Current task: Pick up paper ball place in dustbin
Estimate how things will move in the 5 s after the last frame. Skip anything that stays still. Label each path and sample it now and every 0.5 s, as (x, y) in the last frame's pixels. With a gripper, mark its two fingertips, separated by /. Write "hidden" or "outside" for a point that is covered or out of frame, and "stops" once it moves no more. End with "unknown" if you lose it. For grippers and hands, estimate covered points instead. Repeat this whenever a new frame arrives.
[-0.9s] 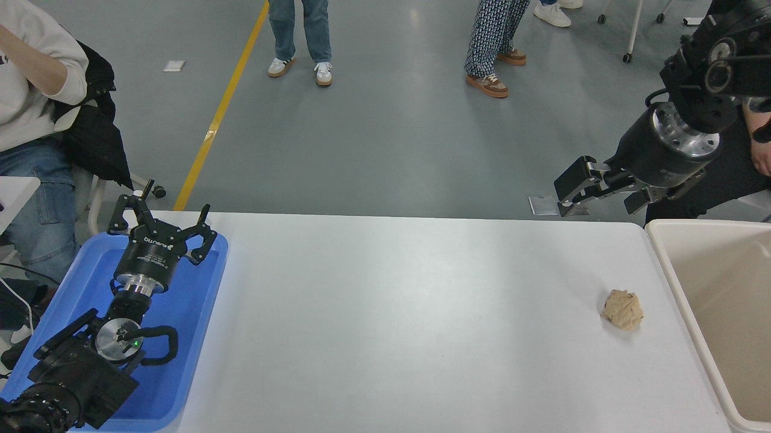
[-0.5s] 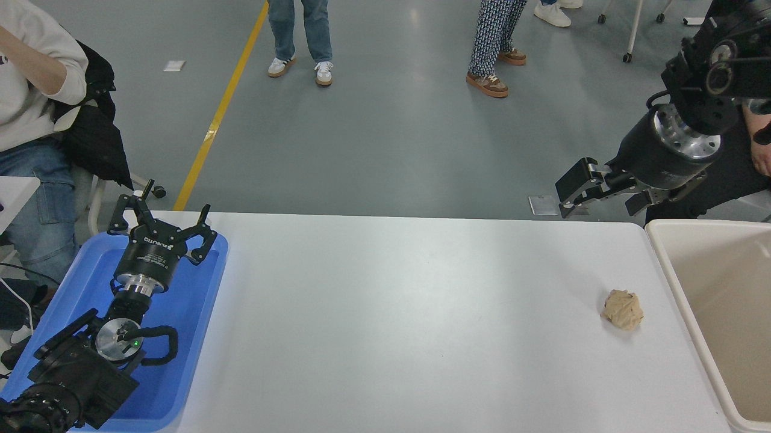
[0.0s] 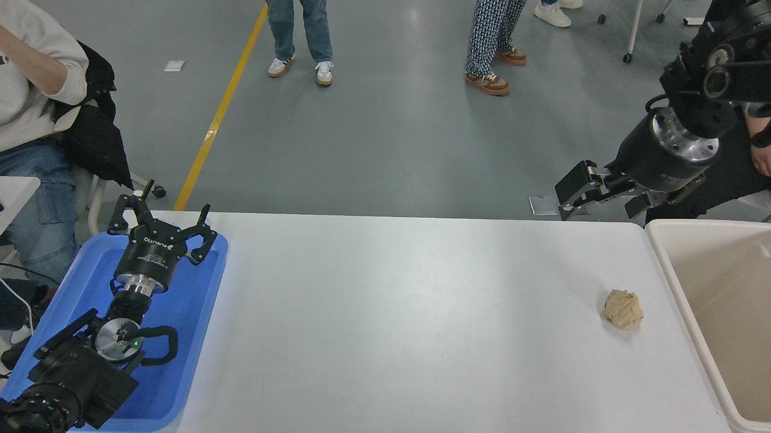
crumpled brown paper ball: (623, 309) (623, 309) (623, 309) (623, 309) (623, 309) (623, 309) (623, 309) (625, 308) (630, 303) (660, 245) (679, 192)
robot's right gripper: (564, 212)/(625, 210) (565, 219)/(626, 218) (573, 217)/(634, 218) (595, 217)/(656, 219) (607, 231)/(662, 235) (611, 264)/(662, 271) (611, 290)/(661, 300) (622, 300)/(652, 305) (629, 302)/(629, 302) (667, 249)/(667, 249) (683, 179)/(683, 179)

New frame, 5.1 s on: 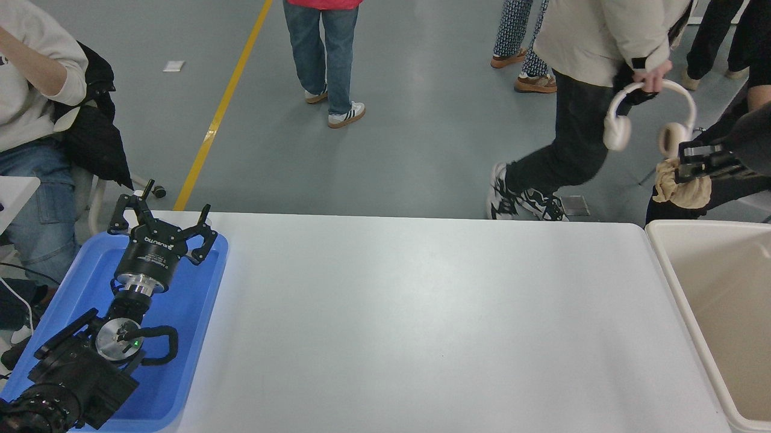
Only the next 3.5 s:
crumpled brown paper ball: (682, 183) (746, 186) hidden hidden (714, 351) hidden hidden hidden
robot's right gripper: (686, 174)/(686, 174) (745, 175)/(745, 175) outside outside outside outside (743, 122)/(698, 165) (739, 170)/(680, 197)

